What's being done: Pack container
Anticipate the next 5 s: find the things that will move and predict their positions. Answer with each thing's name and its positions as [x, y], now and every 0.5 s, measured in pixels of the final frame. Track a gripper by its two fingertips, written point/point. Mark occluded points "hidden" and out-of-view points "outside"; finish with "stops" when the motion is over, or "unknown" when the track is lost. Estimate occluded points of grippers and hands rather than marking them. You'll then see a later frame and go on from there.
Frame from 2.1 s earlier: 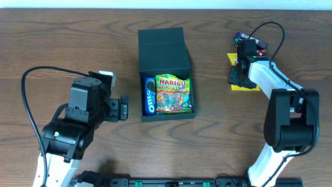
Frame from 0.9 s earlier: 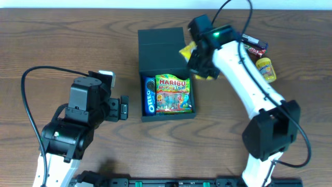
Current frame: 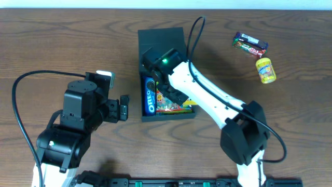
yellow Mentos bottle: [266, 70] [266, 70] [266, 70] [266, 70] [266, 70] [266, 70] [266, 70] [266, 70] [266, 70] [262, 72] [255, 73]
robot's right gripper: [177, 98]/[177, 98] [173, 99]/[178, 103] [176, 76]/[192, 85] [175, 77]/[175, 77] [171, 92]/[171, 92] [176, 83]/[176, 83] [242, 58]/[248, 60] [264, 60]/[287, 69] [253, 70]/[276, 74] [254, 74]/[269, 77] [250, 77]/[256, 78]

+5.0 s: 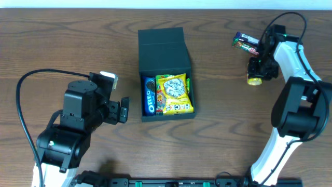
yellow Mentos bottle: [255, 73] [224, 74] [192, 74] [162, 82] [157, 101] stops
red and green KitKat bar: [249, 49] [249, 49] [249, 49] [249, 49] [249, 49] [249, 49] hidden [249, 49] [249, 49] [249, 49] [243, 53]
robot's left gripper: [101, 91]/[129, 99] [101, 88]/[129, 96] [89, 85]/[120, 92] [89, 88]/[120, 93] [89, 88]/[120, 93] [89, 88]/[120, 93] [89, 88]/[120, 93] [88, 87]/[119, 91] [89, 82]/[120, 84] [87, 80]/[118, 82] [87, 80]/[118, 82]
robot's right gripper: [250, 77]/[256, 78] [233, 77]/[239, 78] [204, 68]/[211, 67] [159, 93]/[166, 93] [149, 105]/[164, 105] [150, 95]/[169, 95] [188, 61]/[217, 60] [242, 22]/[267, 25] [240, 26]/[261, 31] [243, 32]/[262, 38] [241, 44]/[260, 50]

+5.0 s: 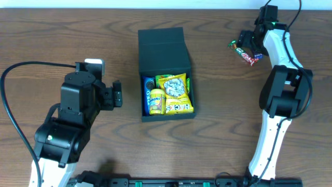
dark blue chocolate bar: [252, 45] [252, 45] [252, 45] [252, 45] [252, 45] [252, 45] [253, 45] [251, 41] [225, 34] [186, 45] [168, 62]
robot's right gripper: [241, 44]/[260, 50] [246, 44]/[264, 45] [248, 47]/[262, 48] [249, 47]/[260, 48] [248, 48]/[259, 49] [248, 49]/[259, 49] [250, 51]/[255, 51] [250, 51]/[254, 51] [229, 29]/[233, 28] [186, 57]/[189, 54] [176, 68]/[177, 65]

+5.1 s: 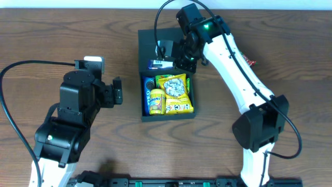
dark blue chocolate bar: [166, 64] [162, 72] [163, 77] [163, 77] [163, 77] [163, 77] [163, 77] [163, 77] [163, 77] [163, 77] hidden
red and green KitKat bar: [242, 55] [242, 55] [242, 55] [242, 55] [242, 55] [242, 55] [242, 56] [240, 56] [208, 42] [160, 79] [153, 90]
robot's right gripper: [174, 69]/[175, 66] [170, 75]/[170, 72] [169, 78]/[172, 55] [200, 44]/[220, 30] [233, 48]/[253, 42] [237, 58]/[247, 54] [240, 58]/[245, 56] [237, 58]/[240, 58] [199, 47]/[202, 47] [154, 87]/[158, 87] [145, 101]/[148, 101]

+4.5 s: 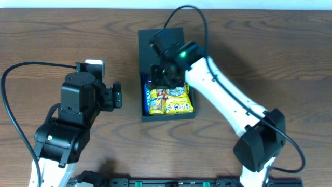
red and green KitKat bar: [160, 79] [153, 90] [149, 98] stops
robot's left gripper: [87, 81]/[118, 83] [87, 81]/[118, 83] [88, 81]/[118, 83] [88, 81]/[118, 83] [89, 81]/[119, 83] [89, 81]/[120, 83] [86, 91]/[118, 97] [89, 85]/[121, 93] [105, 60]/[130, 61] [121, 64]/[137, 60] [134, 54]/[134, 54]
robot's right gripper: [154, 87]/[158, 87] [145, 101]/[148, 101] [140, 97]/[154, 98] [149, 91]/[154, 91] [152, 104]/[152, 104] [145, 113]/[145, 113] [147, 114]/[147, 114] [158, 87]/[158, 87] [213, 51]/[213, 51] [204, 56]/[204, 56] [199, 53]/[199, 53]

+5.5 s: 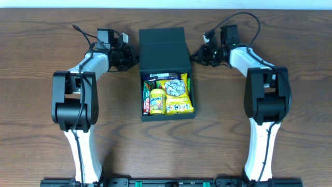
dark green box with hinged lid: [167, 74] [168, 72] [170, 63] [170, 76] [168, 97] [168, 94] stops
robot's left gripper: [142, 58]/[142, 58] [147, 47]/[147, 47] [147, 43]/[147, 43] [144, 48]/[144, 48] [133, 55]/[134, 56] [127, 85]/[127, 85] [117, 121]/[118, 121] [108, 112]/[131, 124] [108, 116]/[132, 127] [99, 108]/[125, 116] [96, 107]/[121, 110]
robot's right gripper: [190, 58]/[190, 58] [187, 54]/[187, 54] [193, 44]/[193, 44] [197, 53]/[197, 53] [211, 52]/[211, 52] [217, 69]/[217, 69] [218, 109]/[218, 109] [208, 120]/[230, 115] stops

